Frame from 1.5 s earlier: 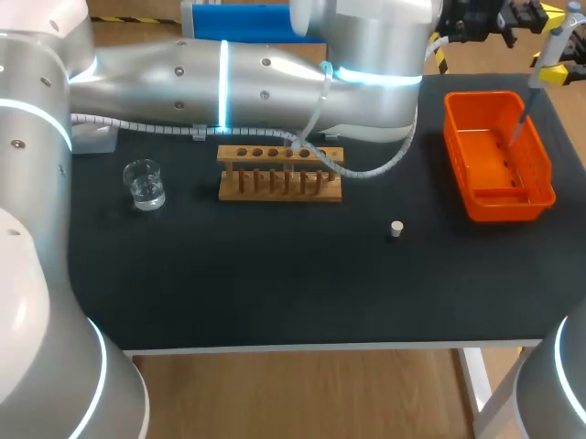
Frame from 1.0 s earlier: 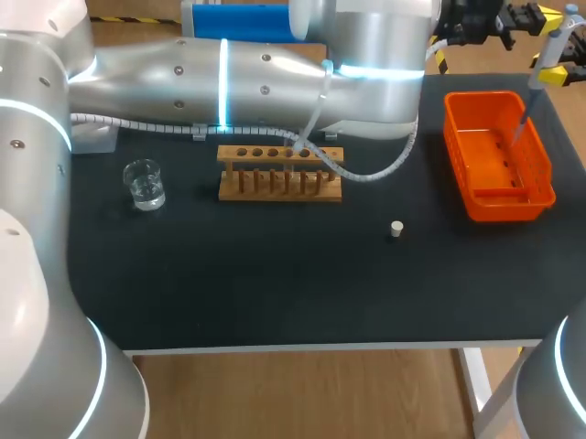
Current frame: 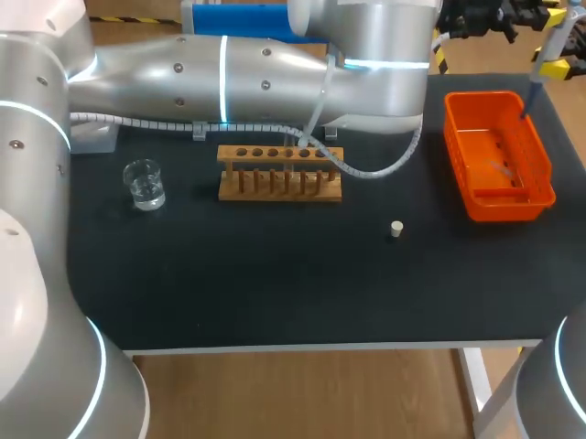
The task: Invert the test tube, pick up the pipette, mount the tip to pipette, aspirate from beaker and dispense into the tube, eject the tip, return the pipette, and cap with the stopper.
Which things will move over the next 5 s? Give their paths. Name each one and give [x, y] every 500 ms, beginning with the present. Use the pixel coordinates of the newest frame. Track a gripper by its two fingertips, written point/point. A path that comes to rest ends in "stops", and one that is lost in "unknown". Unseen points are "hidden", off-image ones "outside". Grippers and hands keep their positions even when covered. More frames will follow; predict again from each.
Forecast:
grey and blue pipette: [549, 55] [549, 54] [549, 54] [549, 54] [549, 54] [549, 54] [549, 54] [549, 54] [546, 56] [511, 76] [447, 94]
robot's left gripper: [562, 7]/[565, 12] outside/[557, 15] [489, 10]/[506, 42] [435, 43]/[452, 78] [382, 82]/[401, 118] [345, 91]/[362, 127] [330, 87]/[346, 123] stops
robot's right gripper: [538, 66]/[532, 57] [539, 65]/[533, 56] [539, 65]/[533, 56] [539, 65]/[533, 56] [539, 65]/[533, 56] [539, 65]/[533, 56] [539, 65]/[533, 56] [539, 65]/[533, 56] [538, 65]/[532, 56] [503, 89]/[496, 79] [428, 115]/[423, 105]

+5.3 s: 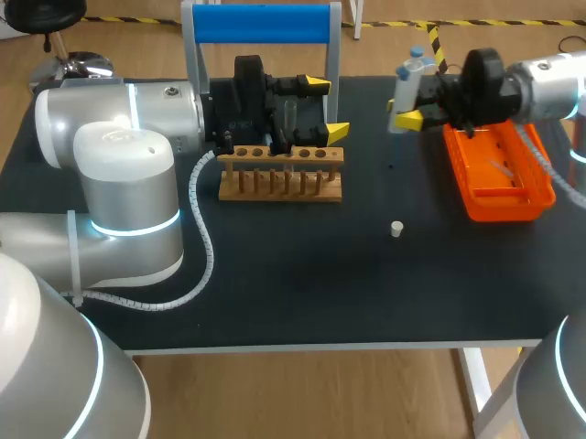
grey and blue pipette: [405, 103] [357, 110] [336, 114] [329, 113] [329, 115] [330, 118] stops
robot's left gripper: [332, 88]/[348, 124] [332, 88]/[348, 124] [332, 88]/[348, 124] [332, 88]/[348, 124] [334, 92]/[346, 119] [337, 98]/[342, 108] stops
robot's right gripper: [391, 119]/[386, 109] [342, 124]/[338, 113] [321, 132]/[317, 122] [314, 129]/[310, 118] [312, 128]/[309, 117] [314, 132]/[311, 121] [328, 141]/[316, 107] [362, 135]/[353, 98] [372, 80]/[374, 48] [340, 48]/[349, 19] [321, 43]/[332, 15]

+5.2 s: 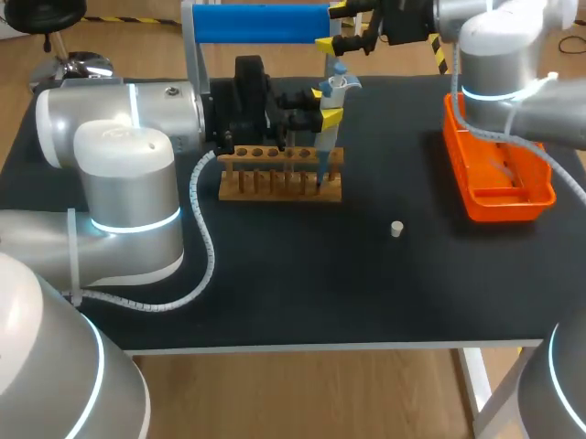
grey and blue pipette: [331, 120] [331, 120] [331, 120] [331, 120] [285, 109] [245, 93] [228, 74] [214, 55] [211, 43] [214, 34] hidden
robot's left gripper: [338, 101]/[342, 111] [338, 101]/[342, 111] [338, 101]/[342, 111] [338, 101]/[342, 111] [294, 88]/[300, 97] [244, 74]/[253, 81] [231, 53]/[241, 58] [213, 31]/[224, 35] [208, 25]/[219, 27] [209, 19]/[221, 21] [209, 15]/[220, 17]
robot's right gripper: [314, 44]/[324, 15] [298, 43]/[309, 14] stops

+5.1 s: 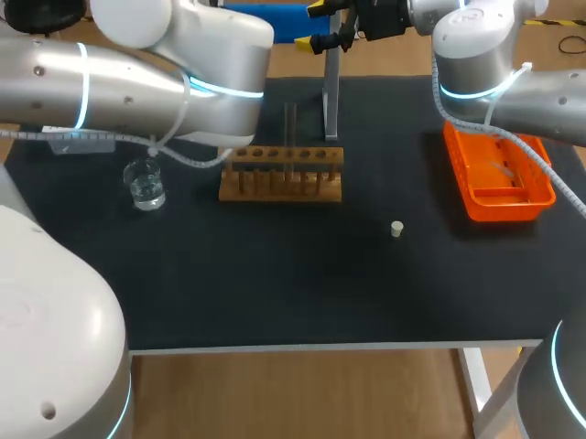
robot's left gripper: [209, 14]/[221, 15] [211, 15]/[222, 17] [212, 21]/[224, 23] [205, 23]/[230, 26] [204, 11]/[247, 17] [226, 15]/[267, 30] [244, 37]/[275, 63] [263, 66]/[282, 96] [279, 85]/[290, 115] [289, 93]/[297, 122] [292, 101]/[299, 131]

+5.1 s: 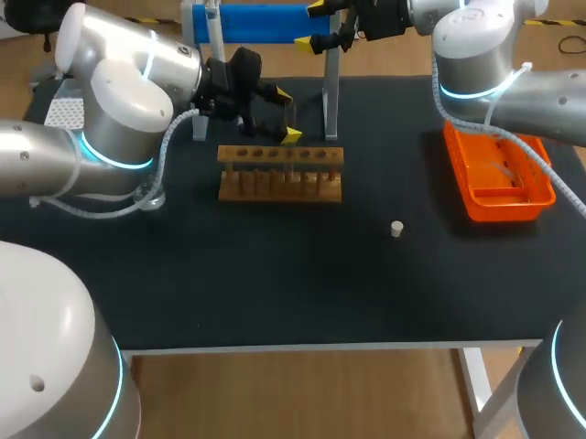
robot's left gripper: [292, 103]/[300, 134] [296, 110]/[305, 141] [303, 112]/[310, 143] [302, 114]/[308, 145] stops
robot's right gripper: [294, 43]/[304, 15] [294, 43]/[304, 15] [294, 43]/[304, 15] [294, 43]/[304, 15] [294, 43]/[304, 15] [294, 43]/[304, 15] [303, 53]/[312, 24] [366, 106]/[373, 77] [419, 167]/[427, 134] [427, 224]/[438, 190] [416, 244]/[430, 212]

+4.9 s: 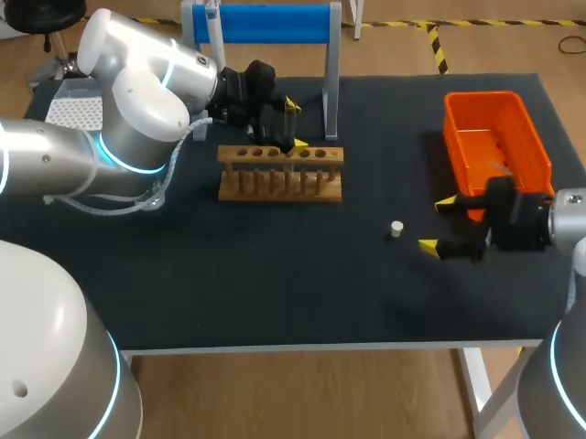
robot's right gripper: [418, 243]/[432, 210] [408, 247]/[422, 215] [401, 249]/[416, 218] [396, 247]/[411, 217] [388, 245]/[404, 216] [386, 239]/[398, 219] [386, 236]/[396, 220] [385, 234]/[394, 220] stops

